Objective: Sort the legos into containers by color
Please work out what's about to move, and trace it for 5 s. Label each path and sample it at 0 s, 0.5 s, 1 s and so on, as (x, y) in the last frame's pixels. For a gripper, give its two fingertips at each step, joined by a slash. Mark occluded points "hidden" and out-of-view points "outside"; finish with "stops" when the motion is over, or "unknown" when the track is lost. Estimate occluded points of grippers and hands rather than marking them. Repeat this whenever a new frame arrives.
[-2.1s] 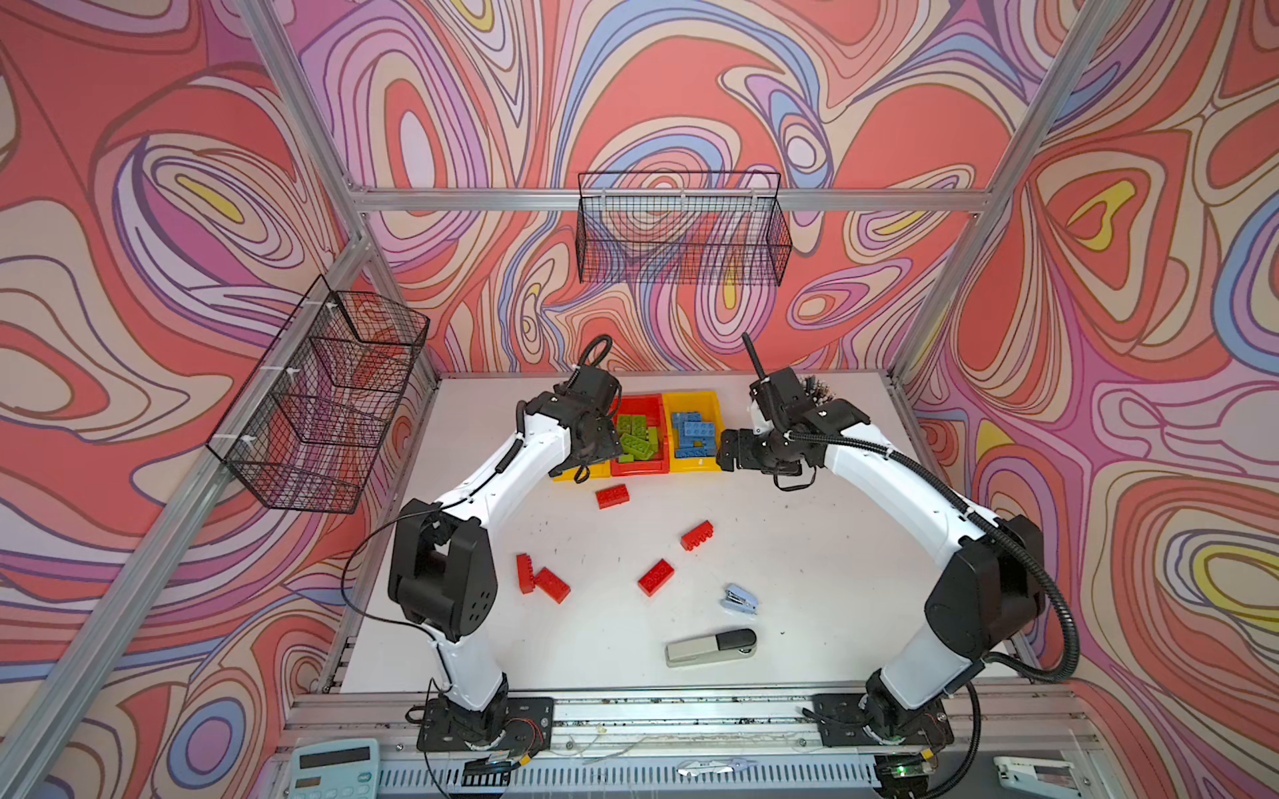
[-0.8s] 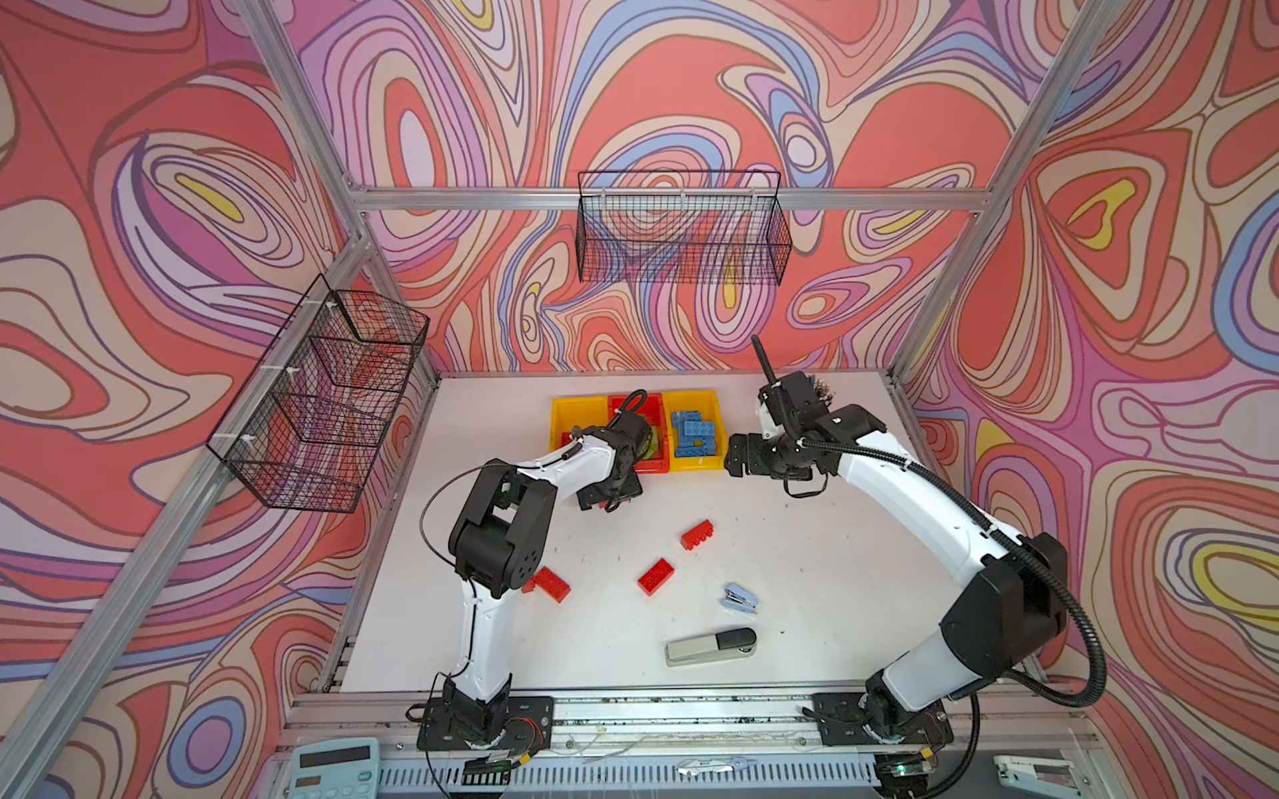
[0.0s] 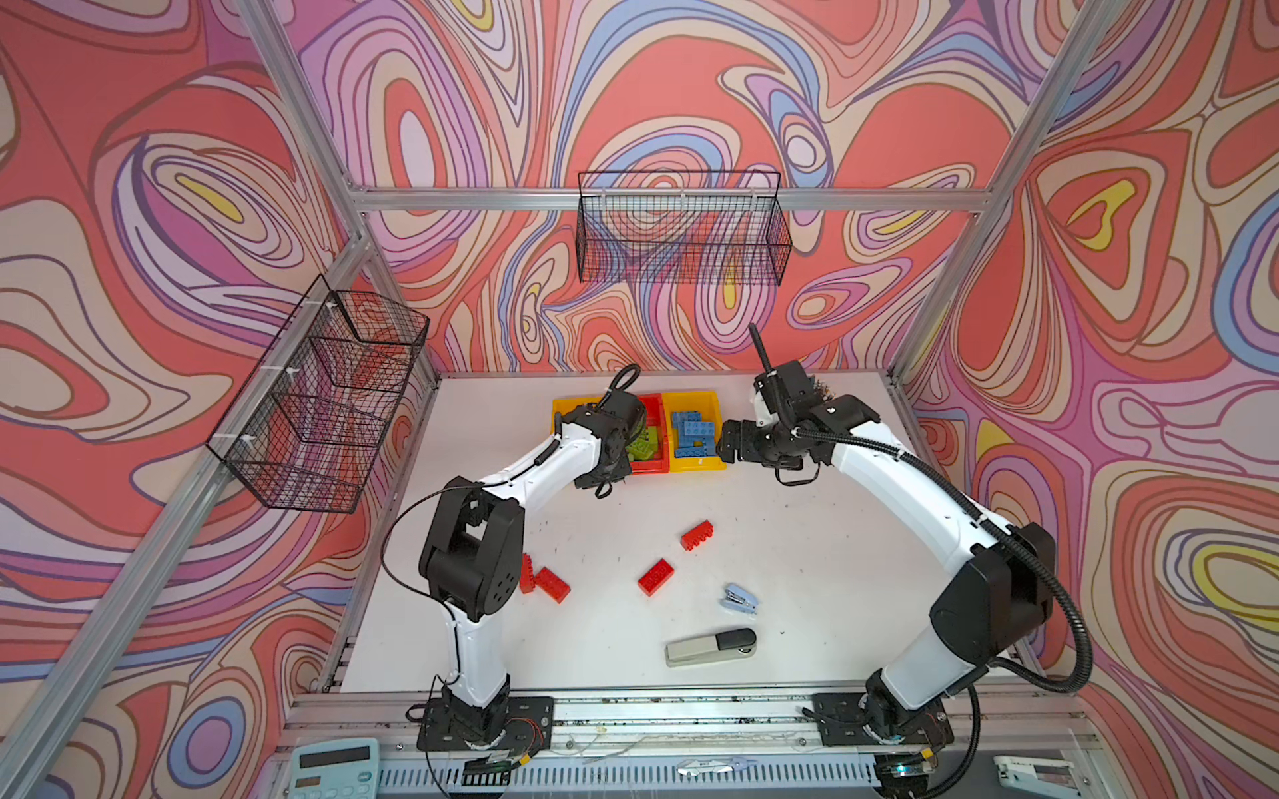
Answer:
red lego brick: (526, 571) (526, 571) (526, 571) (526, 571) (526, 571) hidden hidden (540, 545) (558, 477) (586, 438) (587, 439)
robot's left gripper: (590, 477)/(606, 473) (567, 429)/(582, 424) (560, 425)/(598, 412) (525, 478)/(566, 458) (496, 584)/(531, 559) (509, 584)/(536, 565) (518, 578)/(531, 569) (527, 550)/(530, 549) (549, 468)/(552, 467) (582, 429)/(585, 428) (582, 422)/(585, 421)
robot's right gripper: (718, 450)/(764, 456) (701, 428)/(745, 434) (696, 419)/(741, 426) (699, 438)/(743, 444) (693, 446)/(735, 451) (699, 453)/(740, 458) (695, 449)/(736, 455) (690, 445)/(730, 451) (690, 436)/(730, 442) (696, 422)/(736, 428) (708, 420)/(749, 429)

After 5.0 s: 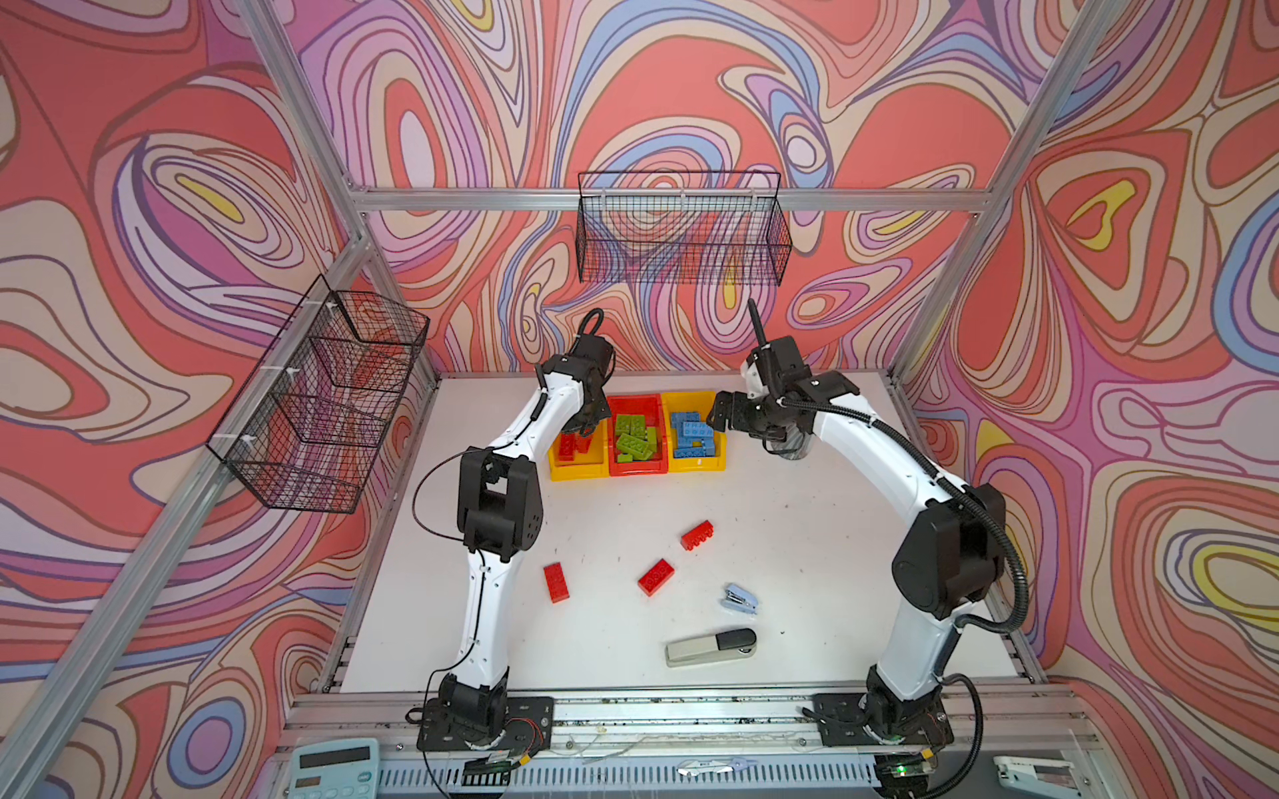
red lego brick: (556, 581) (556, 581) (556, 581) (556, 582) (559, 583) (573, 514) (574, 440) (567, 433) hidden (570, 427) (570, 427)
robot's left gripper: (581, 423)/(584, 422) (566, 436)/(594, 427) (544, 528)/(572, 516) (541, 577)/(564, 564) (550, 588)/(556, 585) (567, 511)/(571, 509) (570, 430)/(574, 429) (562, 432)/(595, 420) (573, 477)/(612, 465) (624, 550)/(665, 556) (634, 563)/(671, 575)
robot's right gripper: (708, 420)/(750, 429) (713, 424)/(754, 434) (708, 433)/(748, 444) (705, 433)/(744, 443) (712, 440)/(751, 449) (714, 434)/(755, 444) (717, 417)/(758, 427) (719, 415)/(762, 425) (733, 443)/(776, 455) (753, 467)/(798, 482) (767, 481)/(813, 493)

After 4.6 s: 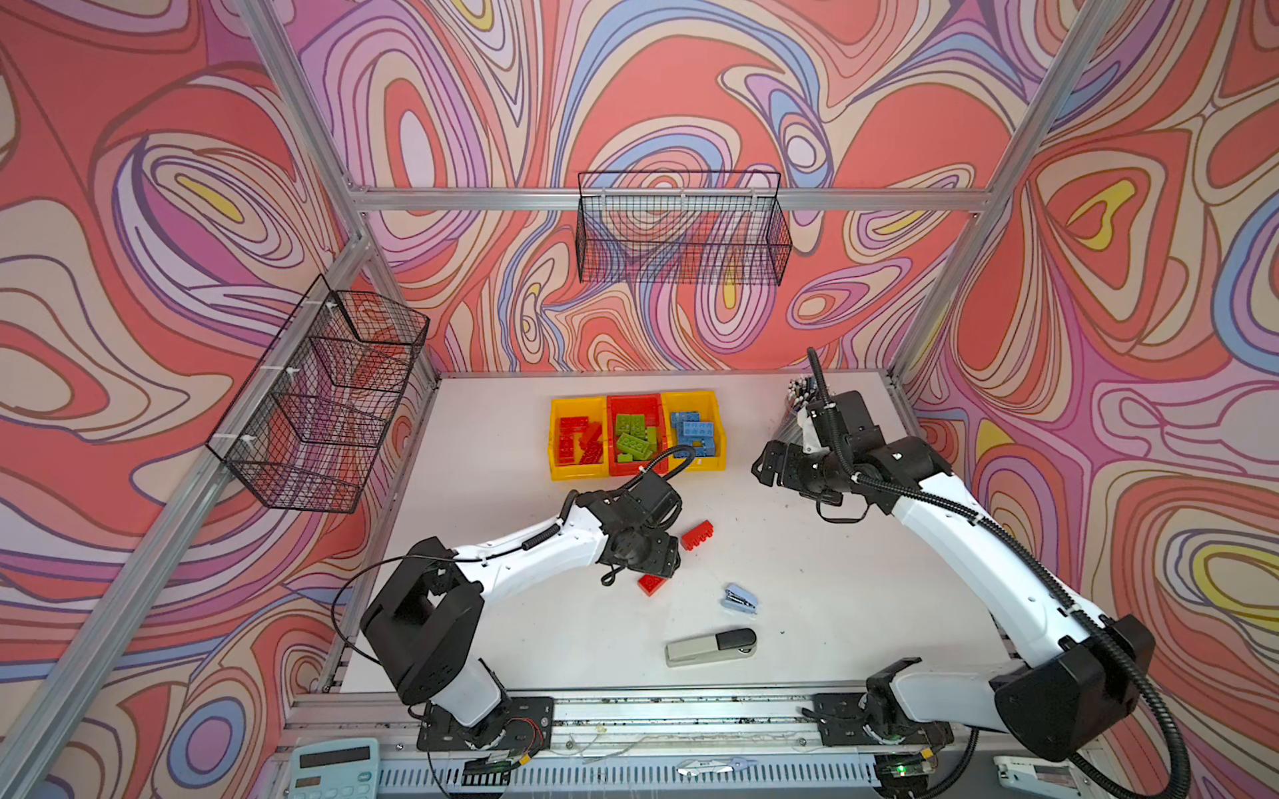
red lego brick: (655, 575) hidden hidden hidden hidden hidden (588, 432) stops
robot's left gripper: (628, 555)/(669, 563) (637, 569)/(670, 581) (637, 571)/(663, 578) (639, 577)/(645, 579) (614, 512)/(621, 512) (577, 432)/(583, 431) (555, 421)/(592, 417) (548, 414)/(593, 408) (516, 463)/(565, 451) (509, 494)/(559, 480) (518, 511)/(567, 496)
robot's right gripper: (753, 469)/(799, 483) (772, 490)/(819, 502) (783, 507)/(833, 518) (770, 504)/(819, 513) (757, 480)/(805, 490) (747, 454)/(793, 469) (740, 443)/(784, 462) (711, 465)/(756, 474) (681, 499)/(725, 498) (671, 524)/(714, 518) (673, 540)/(712, 532)

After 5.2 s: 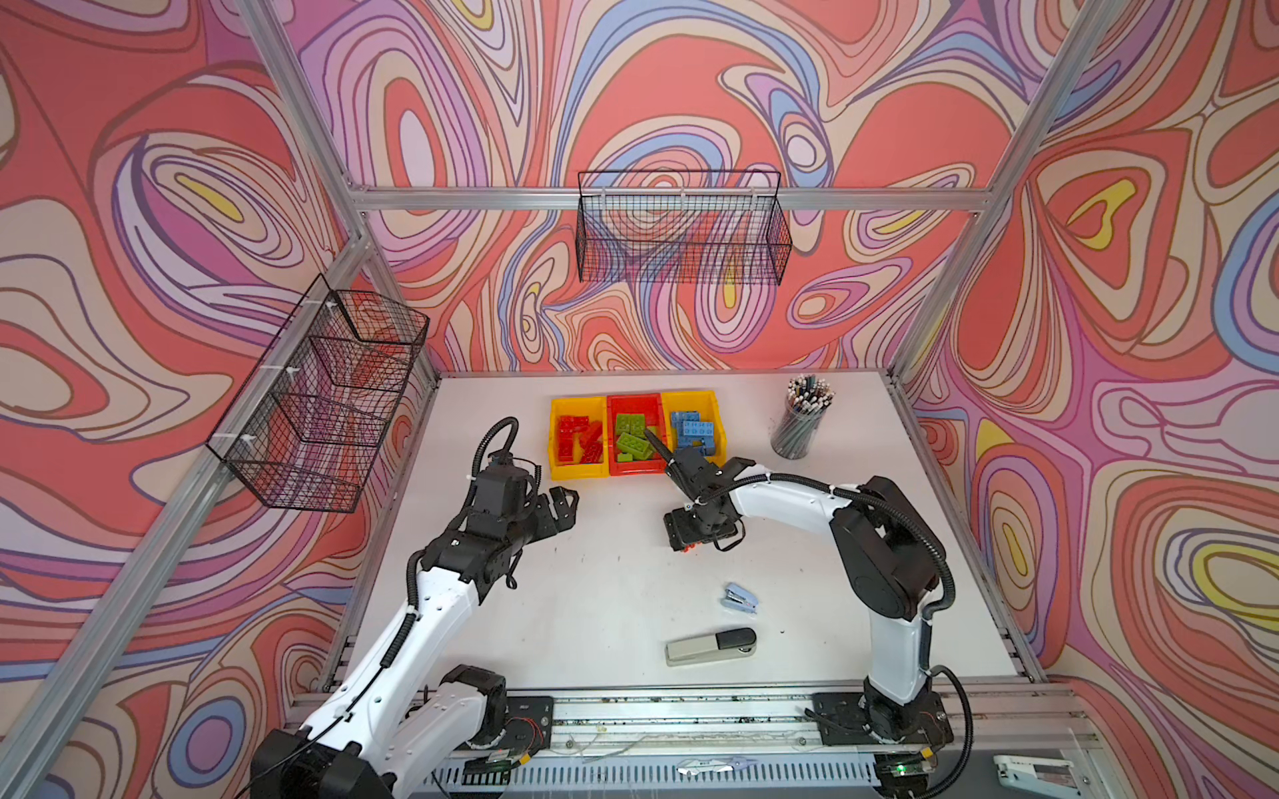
red lego brick: (695, 533) (690, 530) hidden hidden hidden hidden (576, 429) stops
robot's left gripper: (520, 517)/(568, 501) (526, 522)/(574, 505) (523, 513)/(572, 497) (518, 498)/(568, 484) (513, 502)/(564, 489) (509, 500)/(561, 487) (498, 510)/(550, 497) (473, 511)/(527, 495) (470, 508)/(523, 494) (470, 509)/(521, 498) (468, 492)/(517, 481)
robot's right gripper: (672, 544)/(707, 535) (673, 539)/(702, 531) (622, 468)/(651, 464) (591, 435)/(617, 429) (575, 431)/(600, 424) (560, 420)/(596, 411) (608, 439)/(648, 427) (730, 451)/(775, 453) (796, 472)/(844, 483) (830, 455)/(878, 469) (823, 463)/(869, 475)

